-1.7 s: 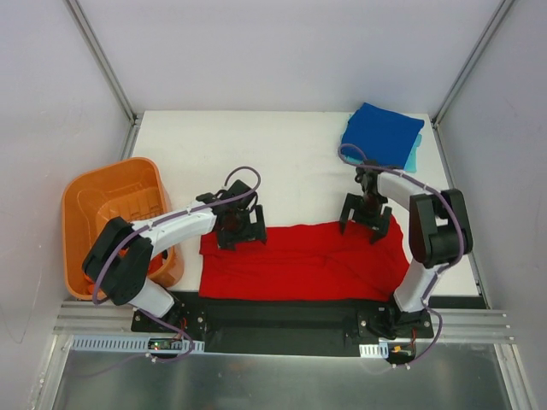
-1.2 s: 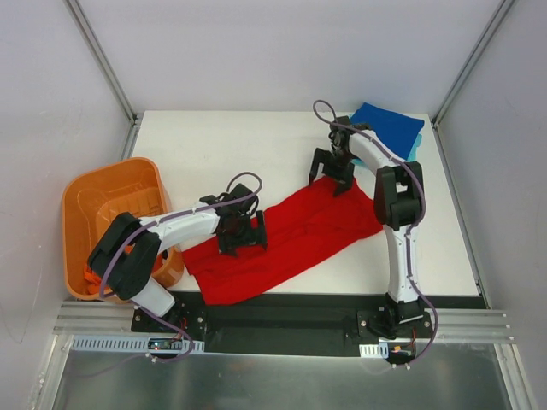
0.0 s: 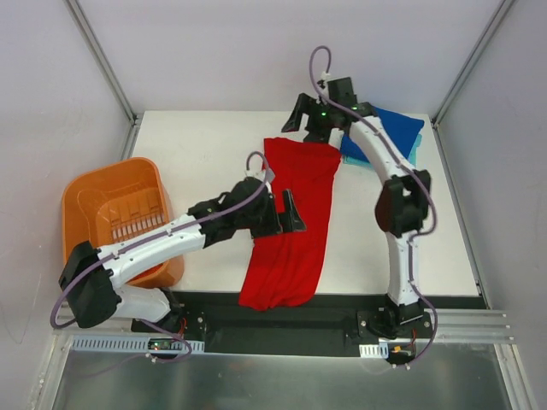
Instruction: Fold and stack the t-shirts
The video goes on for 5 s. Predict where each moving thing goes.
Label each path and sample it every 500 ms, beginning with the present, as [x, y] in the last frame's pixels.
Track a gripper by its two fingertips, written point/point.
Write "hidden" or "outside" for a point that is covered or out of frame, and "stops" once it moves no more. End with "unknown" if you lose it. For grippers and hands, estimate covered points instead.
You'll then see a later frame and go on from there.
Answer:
red t-shirt: [293, 222] [292, 222] [286, 219] [274, 213] [267, 210] stops
robot's left gripper: [278, 231]/[304, 226] [283, 178]/[285, 177] [274, 176]/[275, 175] [257, 169]/[259, 169] [246, 164]/[262, 157] [250, 150]/[264, 144] [257, 156]/[259, 155] [261, 155]/[262, 155] [286, 162]/[287, 162] [281, 168]/[293, 169] [281, 157]/[307, 160]
robot's right gripper: [284, 131]/[304, 140] [315, 207]/[341, 212] [301, 213]/[326, 216] [293, 200]/[317, 202] [298, 214]/[323, 213] [287, 231]/[312, 227] [287, 239]/[312, 235] [293, 236]/[318, 231] [304, 237]/[331, 233] [308, 237]/[336, 233] [312, 236]/[340, 231]

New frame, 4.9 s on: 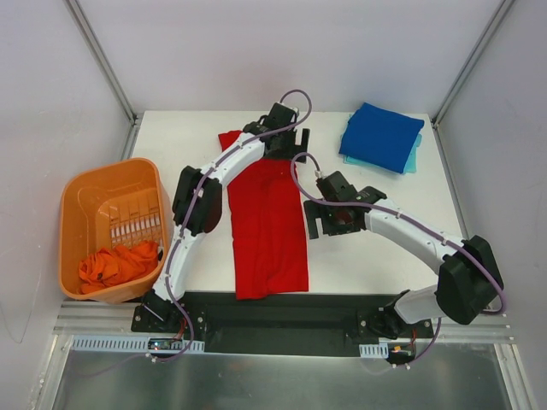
robot's left gripper: [280, 158]/[306, 161] [285, 153]/[304, 154] [287, 164]/[298, 165] [289, 164]/[297, 165] [290, 164]/[297, 165] [292, 168]/[293, 168] [295, 167]/[295, 167] [296, 168]/[297, 168] [284, 173]/[309, 175] [232, 199]/[261, 195] [210, 223]/[238, 213]
robot's right gripper: [311, 236]/[339, 232] [314, 236]/[342, 231] [317, 237]/[345, 232] [321, 236]/[350, 231] [325, 236]/[354, 232] [327, 236]/[356, 232] [327, 236]/[356, 232] [327, 237]/[357, 233] [321, 235]/[350, 230] [262, 277]/[276, 253] [249, 289]/[252, 277]

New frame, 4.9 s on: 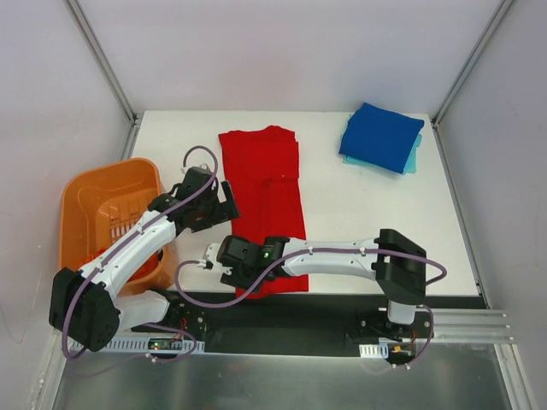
robot's left gripper: [211, 223]/[239, 214] [211, 230]/[239, 220] [213, 228]/[241, 219] [213, 229]/[241, 220] [214, 228]/[242, 219] [217, 225]/[244, 216] [230, 261]/[257, 253] [227, 300]/[246, 294] [233, 300]/[243, 298] [241, 296]/[241, 296] [242, 297]/[242, 297]
robot's right gripper: [247, 287]/[250, 276] [252, 292]/[254, 283] [255, 289]/[257, 285] [256, 278]/[256, 278] [272, 280]/[272, 280] [273, 280]/[300, 265] [290, 273]/[319, 266] [290, 285]/[312, 280] [293, 290]/[311, 287] [305, 288]/[308, 288] [305, 291]/[305, 291]

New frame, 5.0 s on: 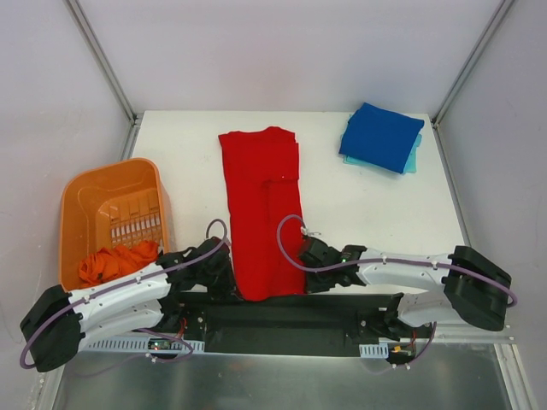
red t-shirt: [265, 211] [264, 202] [263, 185] [262, 182] [262, 182] [262, 182] [262, 182] [262, 182] [262, 182] [266, 191] [279, 217]
robot's left gripper: [242, 297]/[242, 297] [250, 256]/[251, 256] [238, 204]/[238, 204] [234, 190]/[235, 190] [225, 191]/[251, 181] [223, 226]/[249, 215] [223, 244]/[240, 236] [229, 235]/[234, 233] [237, 231]/[237, 231] [237, 243]/[238, 243] [251, 276]/[252, 276]
robot's right gripper: [305, 291]/[305, 291] [300, 255]/[300, 255] [295, 201]/[295, 201] [293, 186]/[293, 186] [279, 184]/[304, 184] [290, 221]/[315, 222] [288, 226]/[312, 228] [289, 228]/[313, 230] [290, 229]/[304, 230] [301, 239]/[302, 239] [317, 280]/[318, 280]

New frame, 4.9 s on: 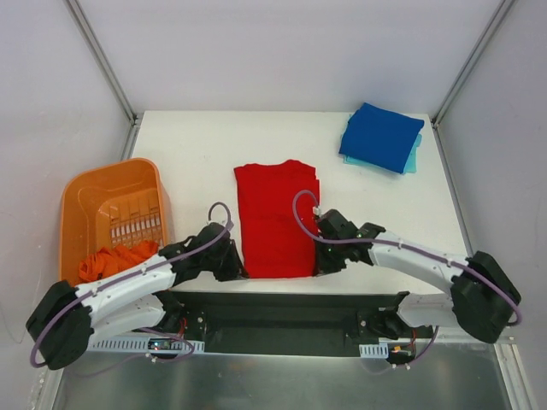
red t-shirt: [278, 220] [282, 211] [280, 204] [279, 199] [279, 198] [279, 197] [279, 196] [279, 196] [275, 196] [291, 185] [325, 153]
robot's left gripper: [248, 275]/[248, 275] [253, 248]/[254, 248] [242, 202]/[243, 201] [239, 179]/[239, 179] [244, 171]/[245, 171] [235, 173]/[259, 163] [230, 209]/[254, 199] [222, 231]/[245, 220] [222, 234]/[245, 223] [219, 235]/[243, 223] [216, 232]/[241, 221]
robot's right gripper: [315, 274]/[315, 274] [325, 240]/[326, 240] [318, 197]/[319, 197] [313, 182]/[313, 182] [310, 178]/[311, 178] [300, 173]/[324, 178] [305, 194]/[330, 199] [298, 196]/[323, 200] [302, 195]/[312, 196] [311, 181]/[312, 181] [347, 130]/[348, 130]

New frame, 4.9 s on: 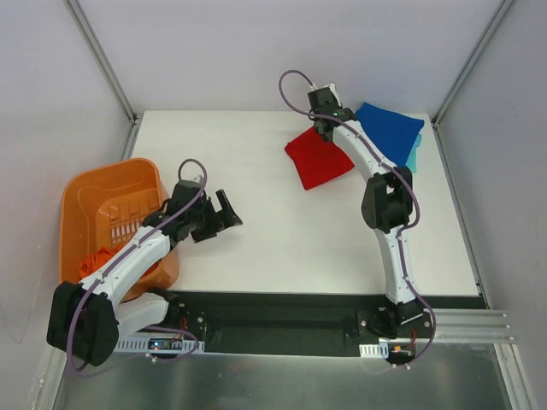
red t-shirt: [322, 156] [343, 128] [359, 114] [366, 98] [375, 105] [379, 118] [379, 128] stops
robot's left gripper: [216, 232]/[241, 221] [217, 231]/[242, 220] [217, 230]/[242, 219] [218, 228]/[243, 217] [218, 227]/[243, 216] [219, 227]/[244, 216] [220, 226]/[245, 215] [222, 225]/[247, 214] [223, 218]/[248, 207] [223, 215]/[248, 204] [225, 208]/[250, 197]
robot's right gripper: [345, 132]/[346, 132] [356, 110]/[357, 110] [371, 95]/[371, 95] [381, 81]/[381, 81] [392, 89]/[392, 89] [400, 116]/[400, 116] [407, 124]/[412, 125] [403, 123]/[429, 132] [385, 107]/[411, 116] [387, 129]/[409, 141] [392, 120]/[417, 132]

